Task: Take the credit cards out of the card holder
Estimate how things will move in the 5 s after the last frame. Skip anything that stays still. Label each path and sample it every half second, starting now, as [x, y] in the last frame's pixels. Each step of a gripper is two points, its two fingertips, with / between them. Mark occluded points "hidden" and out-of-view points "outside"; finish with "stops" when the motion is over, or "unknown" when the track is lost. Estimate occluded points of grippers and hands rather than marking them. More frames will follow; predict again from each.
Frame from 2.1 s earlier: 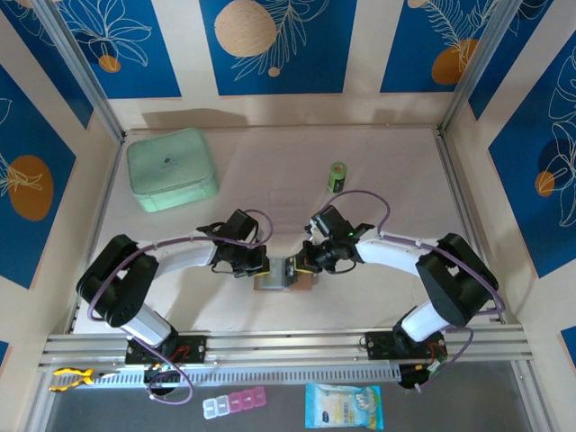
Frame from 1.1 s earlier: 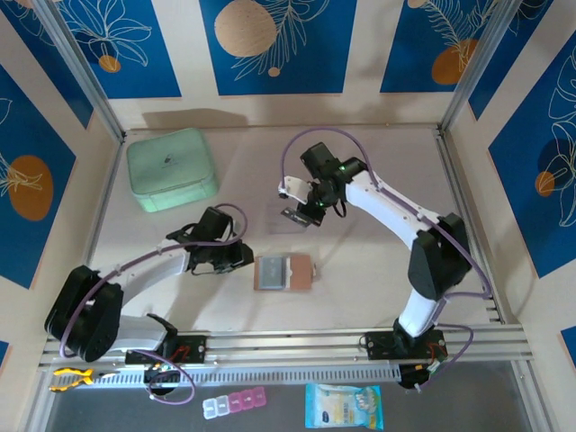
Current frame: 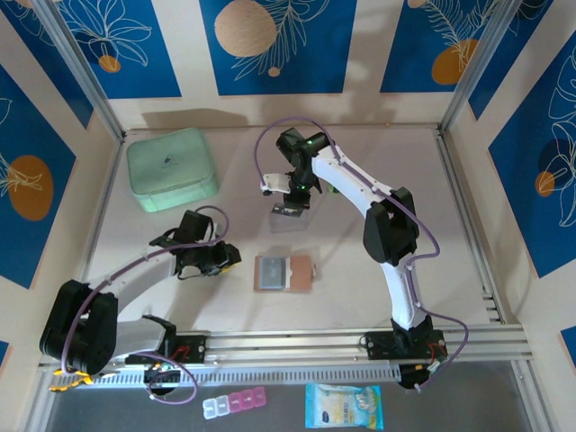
black credit card: [287, 210] [288, 214] [288, 219] [290, 226] stops
robot's left gripper: [230, 260]/[236, 256] [230, 260]/[237, 257] [230, 260]/[236, 257] [230, 261]/[236, 257] [230, 261]/[236, 257] [238, 261]/[244, 258] [255, 264]/[256, 263] [256, 269]/[256, 269] stops
robot's right gripper: [295, 203]/[295, 203] [295, 206]/[295, 206] [296, 212]/[296, 212] [296, 221]/[296, 219] [294, 206]/[295, 202] [291, 211]/[293, 209] [284, 244]/[287, 244] [281, 254]/[291, 256] [274, 257]/[284, 260] [273, 264]/[280, 266] [276, 266]/[283, 268]

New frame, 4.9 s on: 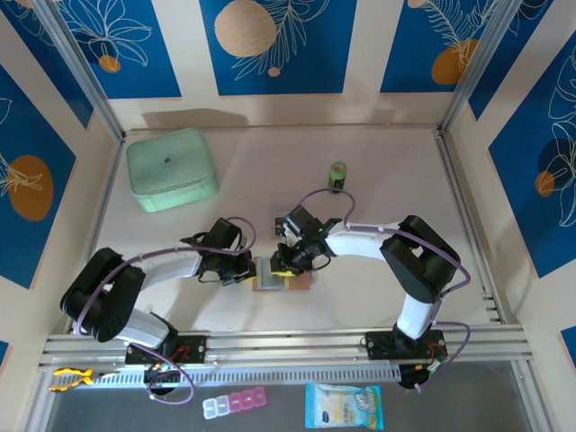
robot's left gripper: [253, 271]/[253, 271] [252, 270]/[252, 270] [252, 265]/[257, 263] [262, 264]/[268, 262] [267, 263]/[273, 260] [283, 262]/[292, 258] [290, 262]/[301, 259] [263, 258]/[272, 255] [256, 266]/[262, 264] [254, 269]/[260, 267] [253, 270]/[259, 267]
robot's right gripper: [276, 266]/[282, 268] [280, 266]/[286, 268] [281, 267]/[286, 269] [281, 267]/[286, 268] [285, 262]/[292, 263] [309, 246]/[317, 249] [316, 249]/[323, 252] [298, 256]/[305, 258] [285, 258]/[291, 259] [283, 259]/[290, 261] [278, 263]/[285, 264]

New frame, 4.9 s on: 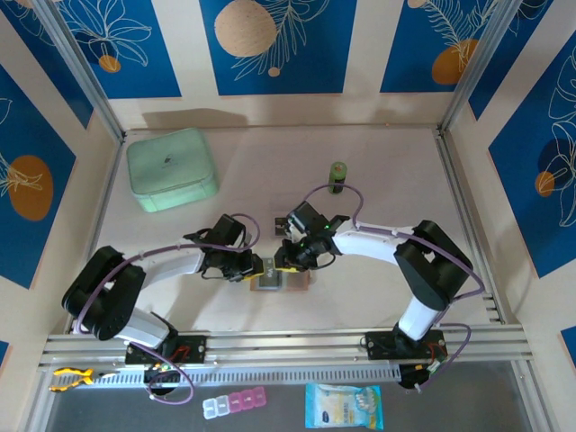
robot's left gripper: [253, 270]/[260, 267] [253, 270]/[258, 268] [253, 270]/[258, 269] [251, 271]/[256, 269] [260, 263]/[261, 263] [262, 266]/[263, 266] [262, 266]/[262, 266] [266, 263]/[267, 263] [264, 267]/[265, 267] stops

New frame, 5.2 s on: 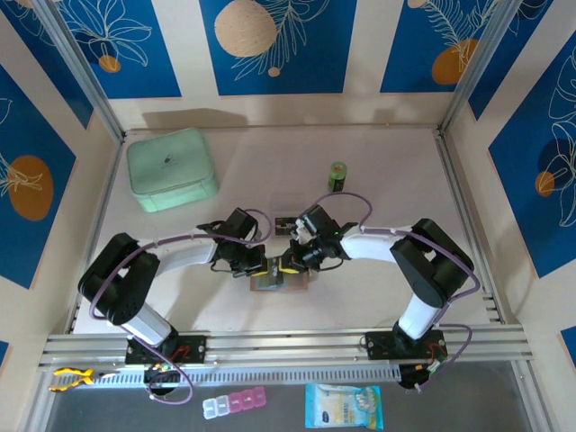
black credit card: [275, 272] [284, 254] [294, 233] [299, 217] [295, 213] [292, 214] [291, 222] stops
robot's left gripper: [264, 267]/[264, 267] [264, 267]/[264, 267] [262, 268]/[263, 268] [262, 268]/[262, 268] [257, 260]/[259, 260] [246, 260]/[248, 260] [246, 266]/[248, 265] [252, 268]/[252, 267] stops
robot's right gripper: [284, 263]/[285, 264] [295, 259]/[296, 259] [306, 236]/[307, 236] [309, 210]/[310, 210] [303, 204]/[303, 204] [300, 209]/[300, 208] [300, 211]/[301, 207] [296, 207]/[300, 205] [295, 202]/[296, 202] [292, 207]/[293, 207] [292, 211]/[293, 211]

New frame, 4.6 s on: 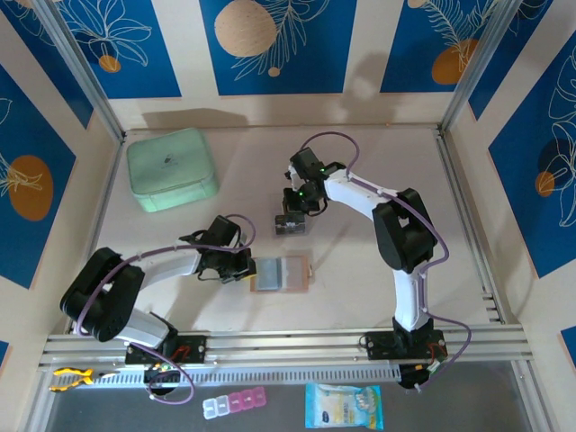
robot's left gripper: [252, 268]/[253, 268] [252, 268]/[252, 268] [251, 269]/[252, 269] [251, 270]/[251, 270] [250, 271]/[250, 271] [250, 271]/[250, 271] [249, 271]/[249, 271] [251, 262]/[255, 260] [262, 265]/[269, 262] [264, 267]/[271, 264] [267, 267]/[274, 263]
robot's right gripper: [292, 208]/[293, 208] [293, 210]/[294, 210] [284, 211]/[287, 211] [272, 252]/[279, 254] [263, 265]/[271, 267] [268, 269]/[276, 271] [276, 270]/[284, 271] [280, 270]/[287, 272] [281, 269]/[286, 272] [283, 268]/[287, 271] [283, 261]/[287, 264]

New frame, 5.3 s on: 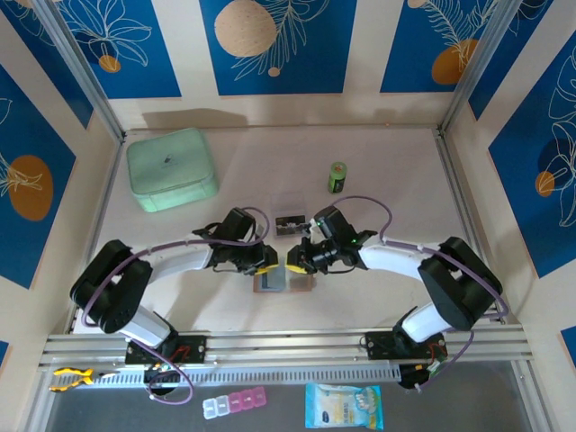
robot's left gripper: [270, 263]/[277, 260] [283, 259]/[293, 255] [291, 263]/[303, 259] [286, 257]/[296, 253] [264, 262]/[270, 259] [260, 268]/[262, 267] stops
robot's right gripper: [289, 258]/[292, 261] [309, 246]/[313, 249] [317, 246]/[323, 250] [311, 255]/[316, 258] [292, 256]/[297, 259] [284, 264]/[290, 266] [278, 265]/[284, 268] [279, 266]/[285, 268] [284, 266]/[290, 268] [280, 263]/[285, 264] [279, 265]/[285, 267]

